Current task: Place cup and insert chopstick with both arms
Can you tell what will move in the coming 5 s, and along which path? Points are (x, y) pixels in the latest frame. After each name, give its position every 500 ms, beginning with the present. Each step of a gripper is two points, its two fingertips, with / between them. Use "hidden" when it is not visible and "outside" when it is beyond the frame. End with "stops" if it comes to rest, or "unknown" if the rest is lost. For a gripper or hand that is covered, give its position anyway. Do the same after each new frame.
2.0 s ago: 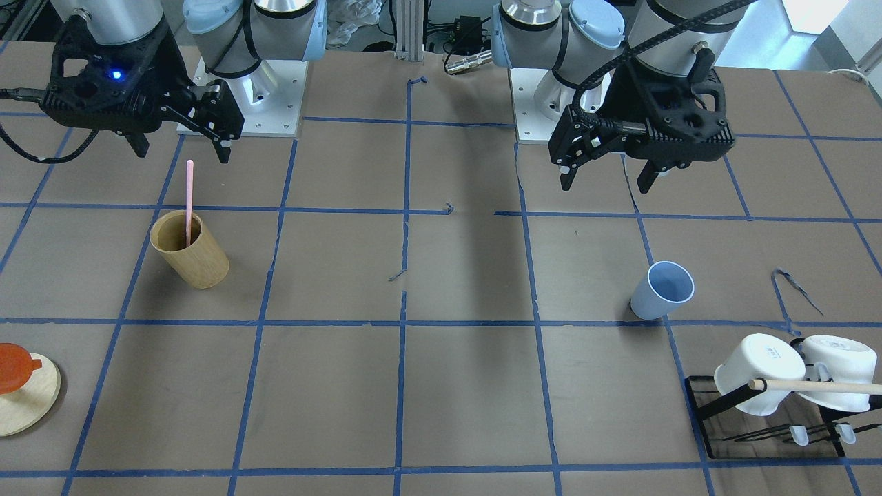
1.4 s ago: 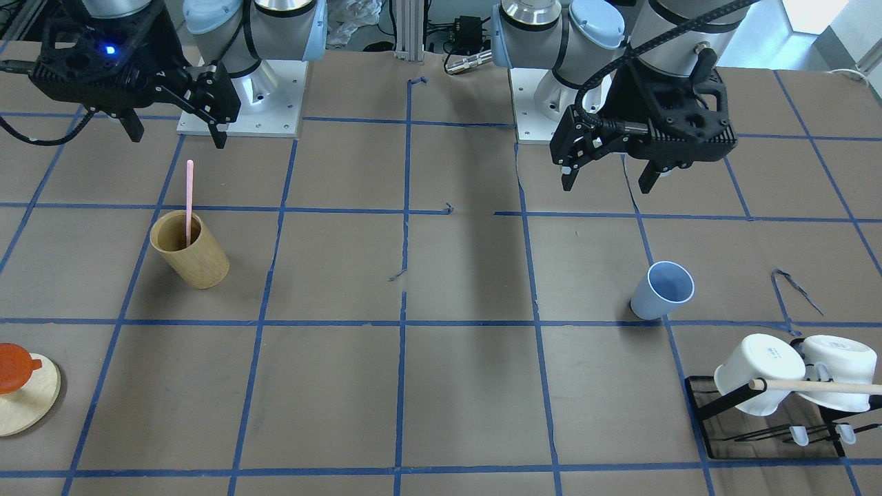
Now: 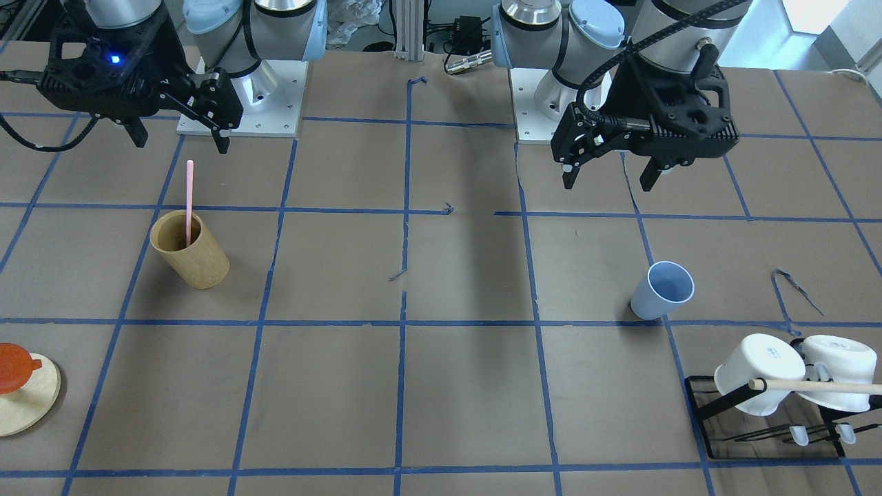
light blue cup: (661, 289) (661, 289) (661, 289) (661, 289) (661, 289) (661, 289) (661, 289) (661, 289) (658, 289) (648, 289) (639, 288)
robot's left gripper: (640, 186)/(569, 185) (640, 187)/(569, 185) (640, 187)/(569, 185) (639, 187)/(569, 185) (638, 188)/(569, 186) (647, 208)/(581, 204) (665, 268)/(610, 261) (675, 277)/(626, 274) (663, 280)/(628, 279) (644, 281)/(642, 281) (635, 276)/(633, 276)
robot's right gripper: (223, 151)/(148, 144) (222, 146)/(146, 140) (218, 153)/(143, 145) (158, 194)/(91, 180) (159, 200)/(105, 177) (184, 205)/(138, 181) (211, 203)/(175, 179) (216, 201)/(183, 177) (216, 199)/(186, 177) (214, 196)/(190, 177) (214, 190)/(195, 175)

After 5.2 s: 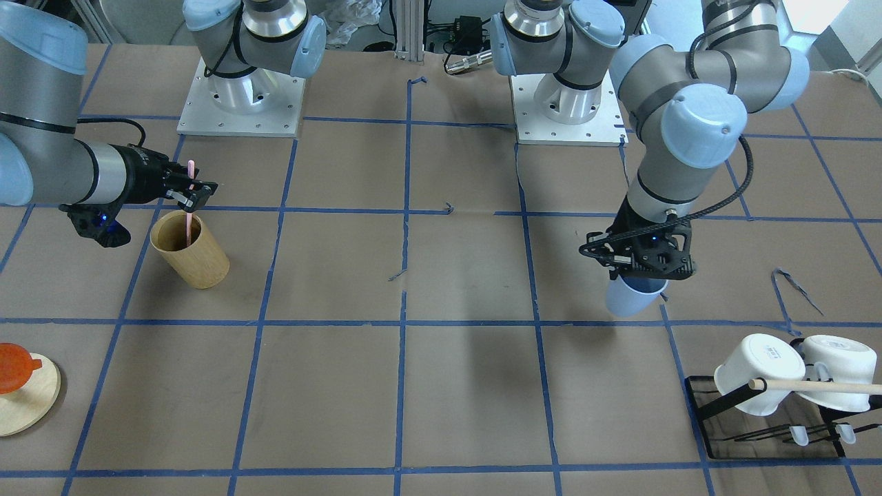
light blue cup: (635, 288) (562, 296) (489, 305) (416, 313) (400, 312) stops
pink chopstick: (189, 215) (187, 213) (186, 210) (185, 208) (185, 193) (209, 189) (240, 188) (271, 187) (349, 232) (376, 257) (379, 267)
robot's left gripper: (615, 276)/(612, 276) (517, 279)/(515, 280) (431, 298)/(428, 299) (391, 308)/(388, 308) (384, 305)/(380, 306) (414, 304)/(366, 313) (495, 289)/(432, 288) (571, 245)/(505, 238) (601, 214)/(535, 209) (612, 205)/(546, 202) (621, 206)/(555, 204)
robot's right gripper: (214, 188)/(197, 174) (210, 181)/(204, 176) (212, 178)/(208, 175) (209, 168)/(205, 164) (205, 144)/(202, 141) (212, 132)/(209, 128) (233, 125)/(230, 122) (288, 140)/(287, 137) (359, 190)/(358, 185) (386, 226)/(385, 221) (385, 248)/(385, 242)

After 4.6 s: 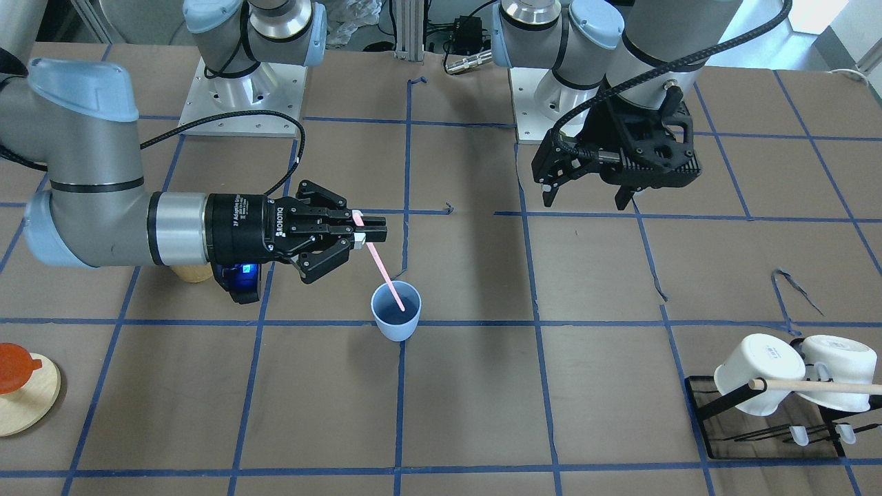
pink chopstick: (380, 263) (379, 269) (377, 275) (370, 306) stops
robot's right gripper: (387, 233)/(386, 227) (385, 249)/(385, 243) (386, 251)/(386, 245) (385, 266)/(381, 230) (358, 275)/(349, 224) (295, 265)/(281, 217) (251, 246)/(216, 212) (223, 228)/(165, 211) (226, 215)/(159, 206) (253, 205)/(185, 199) (249, 202)/(180, 197)

